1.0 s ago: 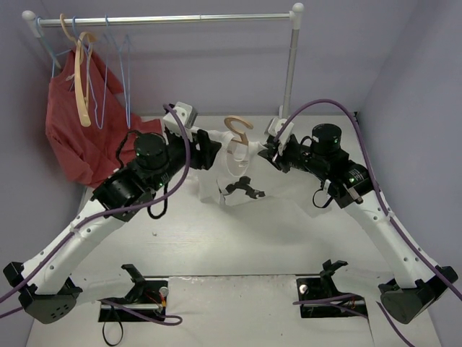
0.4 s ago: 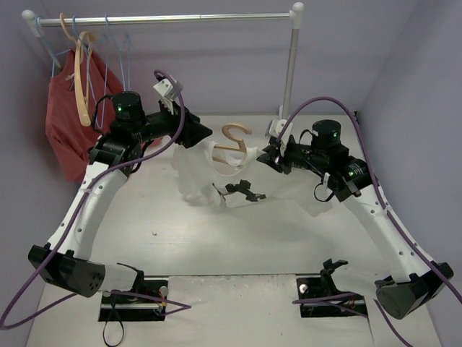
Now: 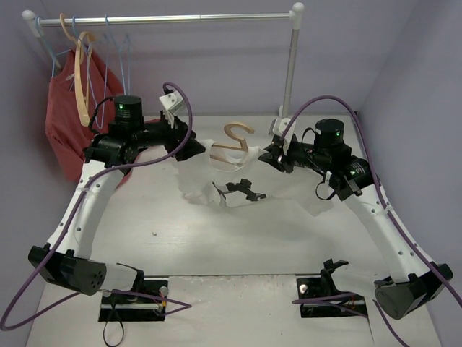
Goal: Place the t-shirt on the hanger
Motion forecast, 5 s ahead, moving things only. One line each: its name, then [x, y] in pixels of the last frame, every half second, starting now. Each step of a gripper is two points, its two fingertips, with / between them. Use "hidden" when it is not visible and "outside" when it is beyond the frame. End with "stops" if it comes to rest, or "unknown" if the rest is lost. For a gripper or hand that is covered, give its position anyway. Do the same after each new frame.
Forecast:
white printed t-shirt: [250, 178] [249, 179] [250, 178] [250, 179] [246, 179] [239, 177] [223, 170] [207, 140] [174, 101] [187, 134] [180, 128]
wooden hanger: [240, 151] [238, 153] [240, 151] [238, 153] [239, 153] [242, 151] [236, 141] [217, 95] [181, 32] [189, 75] [179, 57]
robot's left gripper: [198, 136]/[206, 148] [190, 140]/[199, 153] [199, 143]/[203, 150] [207, 145]/[210, 153] [210, 150]/[212, 156] [207, 151]/[208, 155] [199, 145]/[201, 148] [179, 106]/[182, 109] [144, 59]/[150, 62] [163, 89]/[167, 91] [165, 69]/[169, 70]
robot's right gripper: [258, 157]/[260, 152] [256, 158]/[257, 153] [257, 157]/[258, 152] [254, 158]/[255, 153] [254, 158]/[255, 153] [256, 153]/[259, 147] [268, 149]/[279, 130] [278, 128]/[300, 103] [277, 126]/[301, 100] [275, 131]/[298, 107] [274, 132]/[296, 108]

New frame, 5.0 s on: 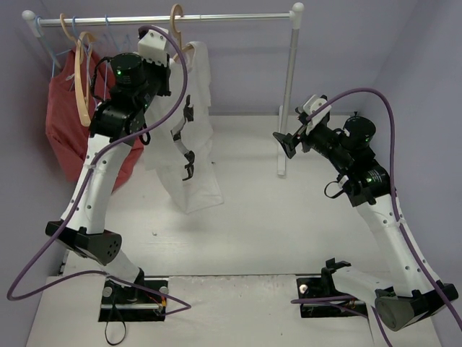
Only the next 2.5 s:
robot's left gripper: [165, 69]/[169, 70] [165, 71]/[169, 72] [147, 79]/[169, 84] [102, 158]/[127, 158] [99, 203]/[124, 201] unknown
robot's right gripper: [274, 132]/[296, 108] [273, 135]/[295, 111] [275, 138]/[300, 114] [297, 146]/[330, 136] [311, 162]/[344, 160] unknown

